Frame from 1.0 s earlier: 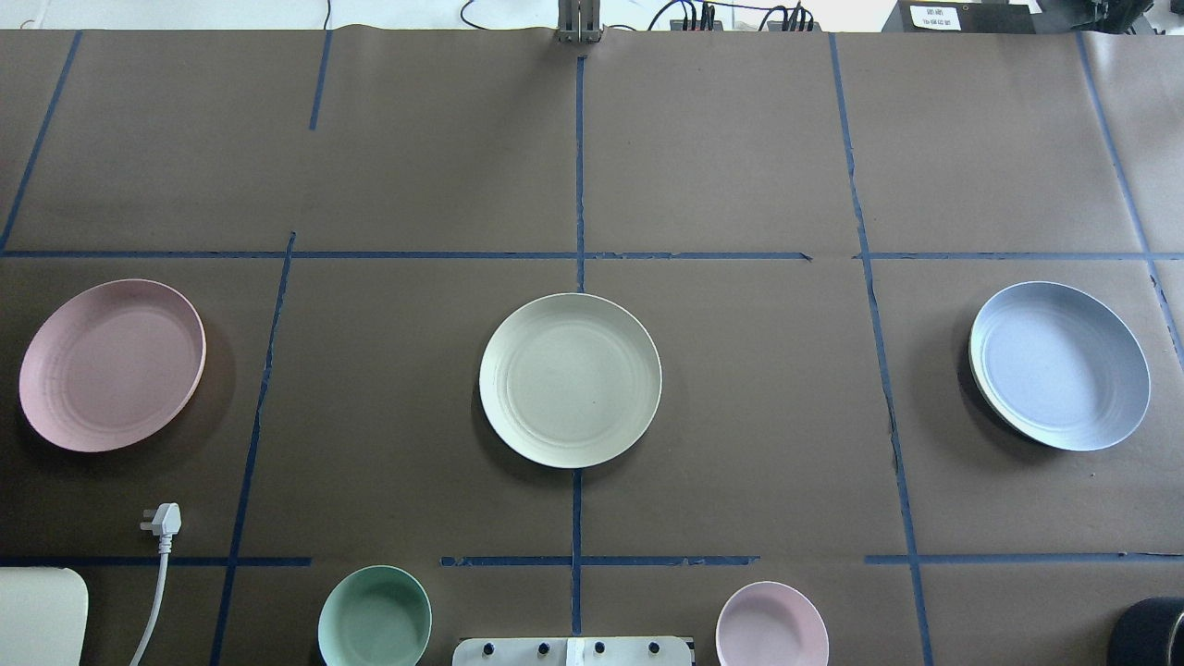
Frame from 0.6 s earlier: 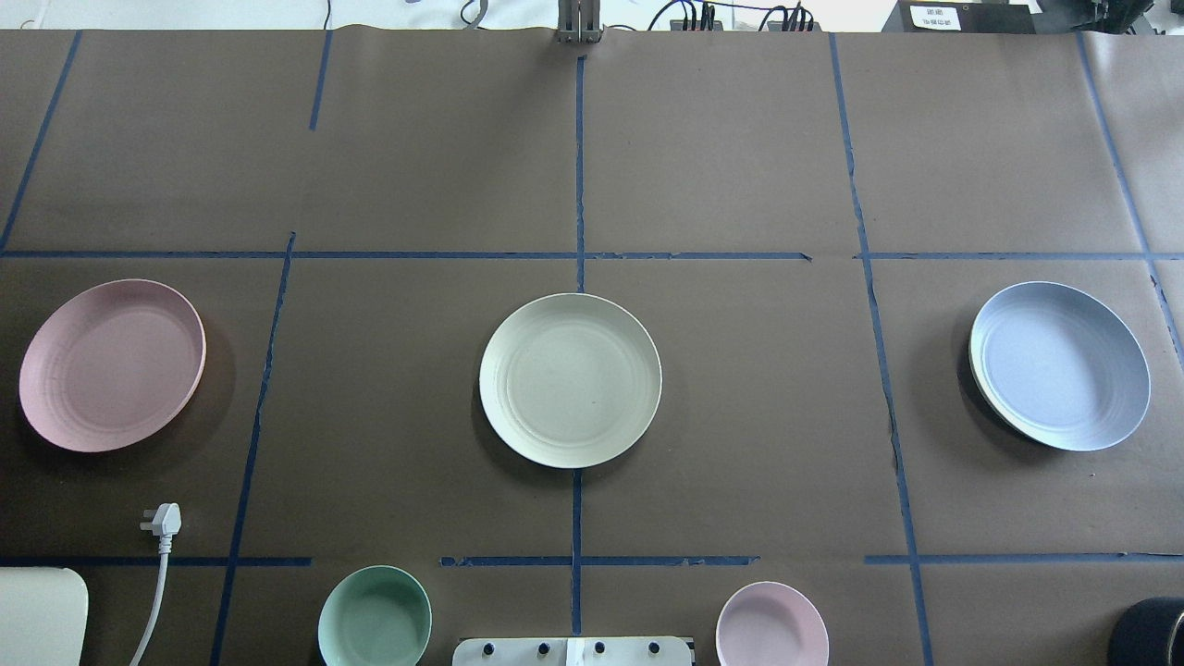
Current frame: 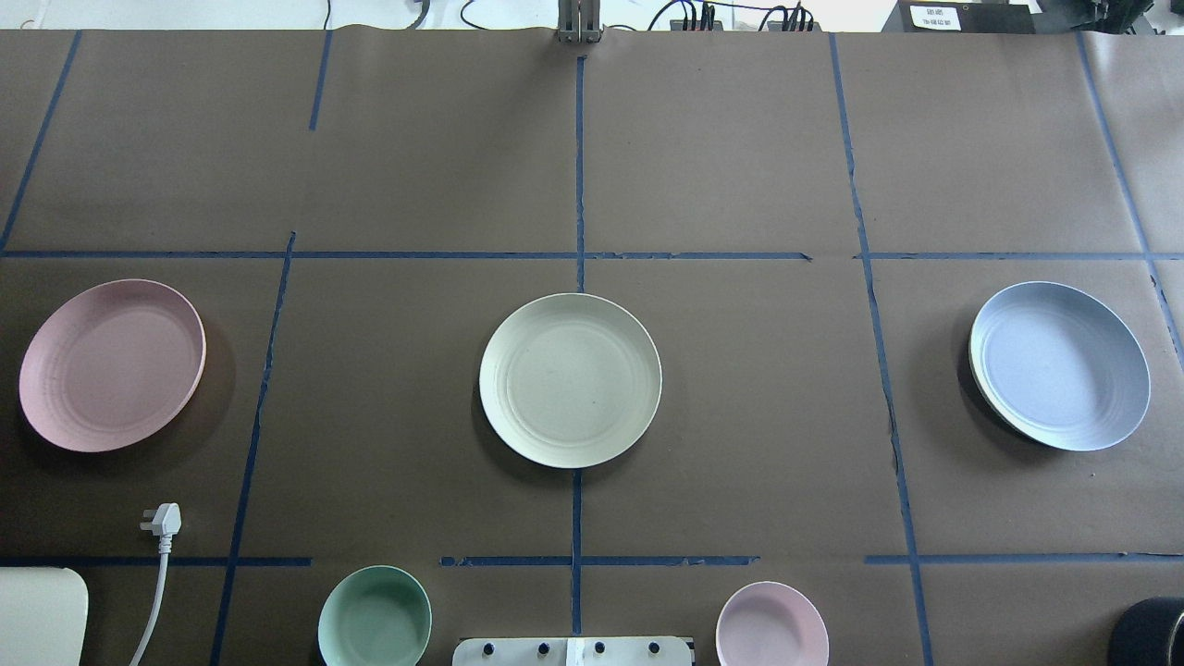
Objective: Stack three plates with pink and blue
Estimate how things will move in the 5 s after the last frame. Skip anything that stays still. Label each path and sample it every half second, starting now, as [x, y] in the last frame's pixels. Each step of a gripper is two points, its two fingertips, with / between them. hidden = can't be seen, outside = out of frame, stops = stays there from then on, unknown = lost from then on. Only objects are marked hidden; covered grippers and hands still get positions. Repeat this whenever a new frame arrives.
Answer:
pink plate: [113, 364] [113, 364] [113, 364] [113, 364] [166, 331] [317, 313] [500, 350] [570, 379] stops
robot's left gripper: outside outside outside/[18, 325] outside/[42, 348] [54, 330]/[58, 330] [234, 284]/[236, 284] [436, 338]/[439, 338] [474, 355]/[496, 355] [406, 284]/[467, 276] [386, 266]/[447, 256] [384, 264]/[445, 254]
robot's right gripper: outside outside outside outside outside outside outside outside [1122, 306]/[1182, 297] [1101, 341]/[1159, 338] [1119, 354]/[1136, 353]

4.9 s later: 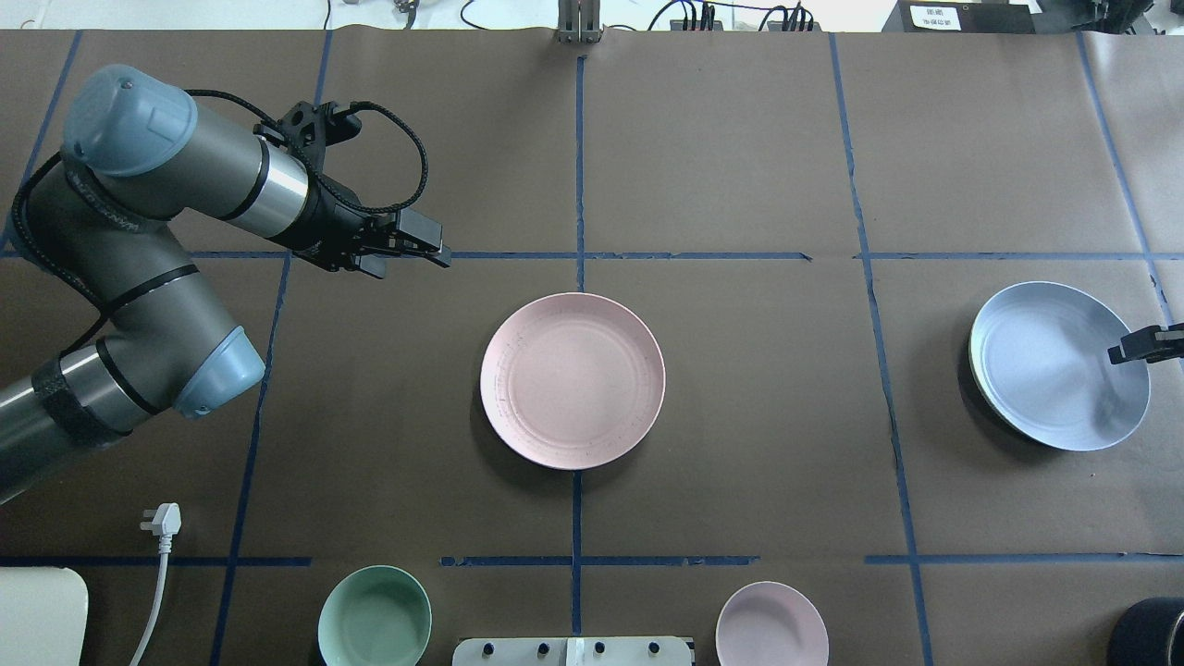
blue plate: [1060, 366] [1007, 353] [792, 347] [617, 367] [576, 382] stops
robot's left gripper: [385, 265]/[446, 255] [382, 255]/[443, 244] [379, 244]/[441, 230] [378, 241]/[440, 226] [378, 241]/[440, 226] [357, 235]/[418, 220] [173, 227]/[233, 230] outside outside outside outside
robot's right gripper: [1113, 352]/[1146, 351] [1097, 339]/[1101, 339] [880, 324]/[882, 324] [688, 356]/[692, 356] [668, 372]/[672, 372] [655, 348]/[695, 353] [838, 236]/[903, 253] [1142, 219]/outside outside stops

